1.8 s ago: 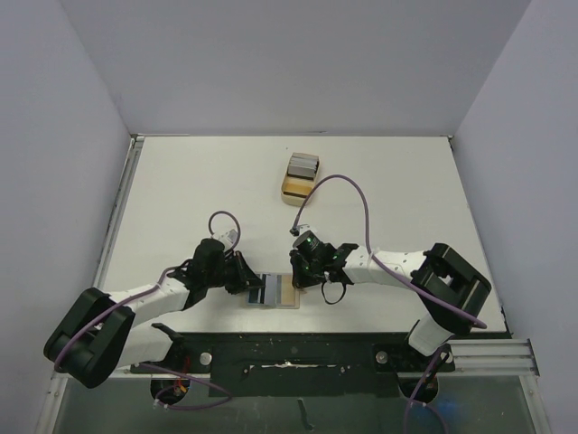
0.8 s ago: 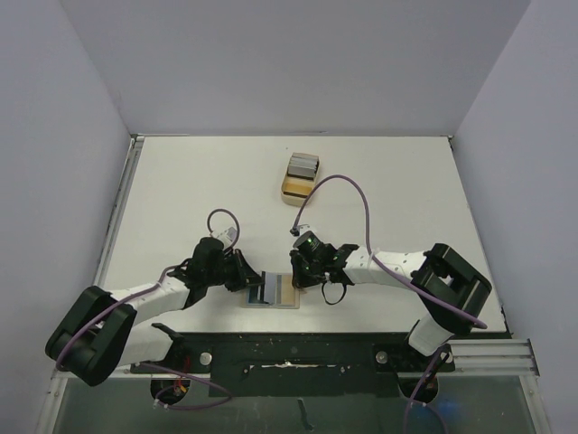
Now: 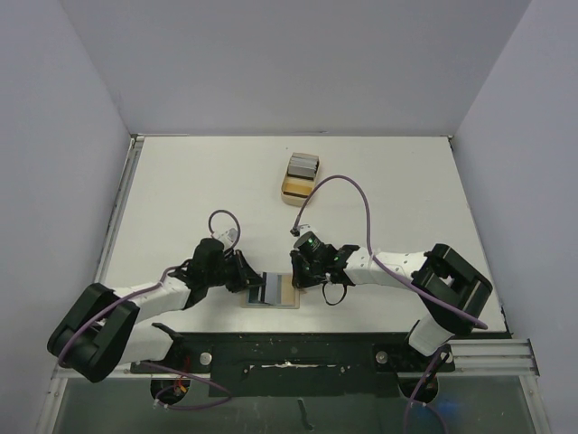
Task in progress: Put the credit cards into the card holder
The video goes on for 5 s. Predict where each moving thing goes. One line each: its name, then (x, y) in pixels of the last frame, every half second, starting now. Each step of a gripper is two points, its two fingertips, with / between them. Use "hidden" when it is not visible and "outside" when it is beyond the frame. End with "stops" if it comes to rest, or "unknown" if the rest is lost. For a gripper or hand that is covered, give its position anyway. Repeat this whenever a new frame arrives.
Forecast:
robot's left gripper: (265, 282)/(265, 282) (268, 282)/(268, 282) (266, 282)/(270, 279) (268, 284)/(274, 281) (278, 287)/(280, 287) (269, 280)/(277, 276) (252, 284)/(261, 279) (250, 286)/(260, 282) (247, 286)/(257, 281) (251, 284)/(261, 280) (259, 280)/(268, 275)
robot's right gripper: (294, 284)/(295, 284) (294, 284)/(295, 284) (296, 286)/(300, 285) (300, 291)/(306, 290) (300, 292)/(302, 291) (304, 290)/(311, 289) (295, 284)/(300, 283) (292, 289)/(295, 288) stops

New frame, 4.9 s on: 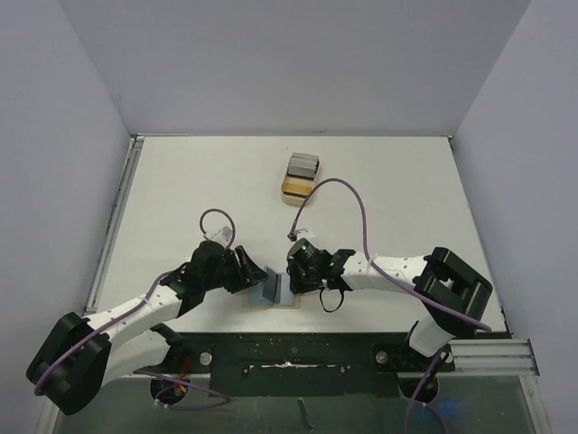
tan oval card tray: (300, 179) (300, 179) (300, 179) (300, 179) (300, 179) (301, 179) (302, 180) (303, 181) (303, 181) (303, 188) (296, 198)
robot's left gripper: (259, 280)/(267, 276) (266, 278)/(269, 276) (276, 285)/(280, 283) (280, 285)/(287, 282) (259, 270)/(271, 268) (244, 274)/(257, 272) stops
robot's right gripper: (292, 289)/(294, 288) (290, 289)/(296, 287) (296, 273)/(308, 271) (313, 236)/(325, 234) (315, 196)/(328, 197) (304, 181)/(314, 182) (316, 185)/(320, 185) (318, 186)/(320, 186) (317, 193)/(319, 193) (317, 204)/(319, 205) (304, 216)/(307, 217)

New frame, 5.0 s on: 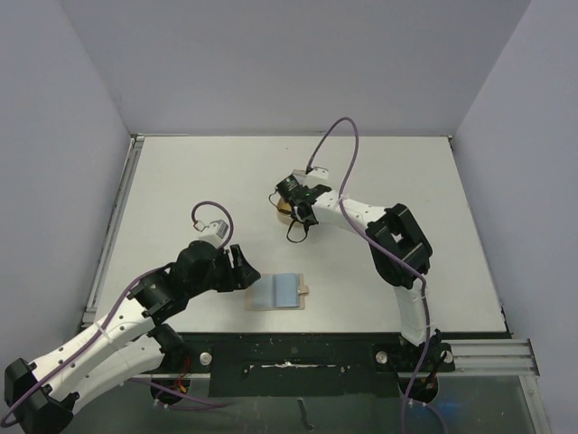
robot's left gripper: (244, 276)/(258, 275) (243, 275)/(257, 274) (235, 272)/(248, 270) (226, 267)/(240, 266) (223, 267)/(237, 266) (223, 266)/(236, 265) (222, 266)/(236, 265) (222, 266)/(235, 264) (222, 266)/(236, 264) (222, 266)/(236, 264) (230, 269)/(242, 267)
robot's right gripper: (304, 216)/(307, 217) (294, 218)/(310, 220) (293, 198)/(310, 190) (289, 195)/(304, 180) (297, 191)/(309, 176) (297, 190)/(310, 175) (297, 193)/(309, 177) (297, 192)/(307, 179) (300, 187)/(304, 181) (298, 183)/(298, 183) (290, 184)/(290, 184)

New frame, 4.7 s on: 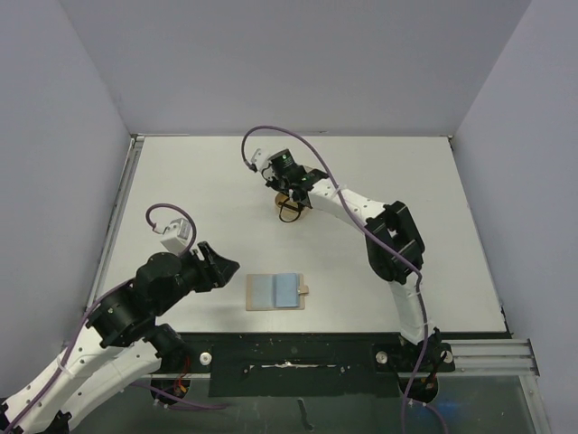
silver credit card with black stripe: hidden hidden (292, 232) (277, 268) (278, 279) (281, 286) stops
robot's left gripper: (223, 266)/(237, 264) (236, 276)/(245, 274) (247, 285)/(249, 284) (246, 295)/(246, 295) (247, 299)/(247, 299) (247, 302)/(247, 302) stops
robot's right gripper: (292, 182)/(292, 182) (294, 193)/(294, 193) (296, 246)/(296, 246) (275, 272)/(275, 272) (280, 284)/(280, 284) (283, 288)/(283, 288) (283, 288)/(283, 288) (281, 290)/(282, 290) (278, 289)/(279, 289) (278, 289)/(280, 290) (280, 287)/(289, 288)

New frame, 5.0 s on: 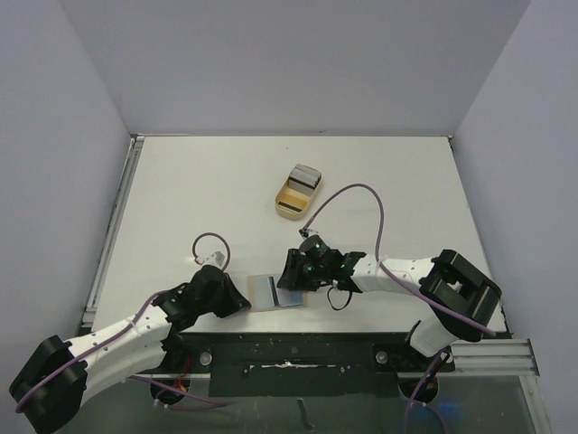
silver credit card with black stripe: (282, 290) (277, 291) (276, 291) (275, 291) (274, 291) (274, 291) (270, 292) stops
robot's left gripper: (250, 304)/(250, 304) (251, 305)/(251, 305) (253, 304)/(253, 304) (253, 304)/(253, 304) (253, 305)/(253, 305) (253, 304)/(253, 304) (253, 306)/(253, 306) (252, 306)/(252, 305) (240, 290)/(257, 283) (237, 274)/(257, 270) (227, 266)/(248, 265)
robot's right gripper: (280, 287)/(289, 288) (273, 291)/(282, 292) (272, 289)/(285, 289) (264, 289)/(277, 289) (258, 290)/(270, 290) (263, 291)/(277, 290) (258, 292)/(273, 291) (258, 293)/(272, 290) (272, 232)/(288, 227) (298, 192)/(313, 183) (301, 184)/(313, 174)

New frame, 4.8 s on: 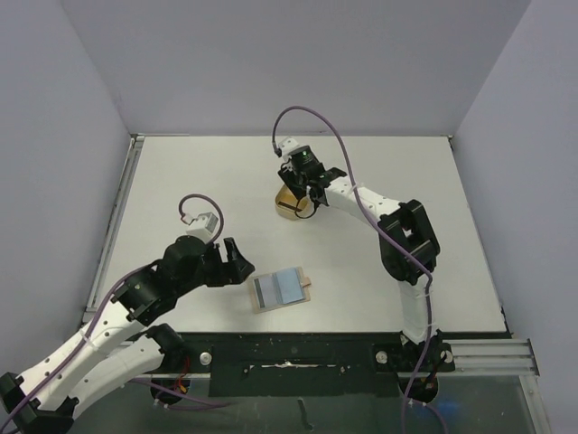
robot's right gripper: (300, 186)/(313, 177) (300, 185)/(312, 175) (305, 181)/(313, 174) (308, 179)/(311, 175) (308, 179)/(308, 179) (307, 177)/(307, 177) (308, 180)/(308, 180) (307, 182)/(308, 181) (305, 186)/(314, 176) stops

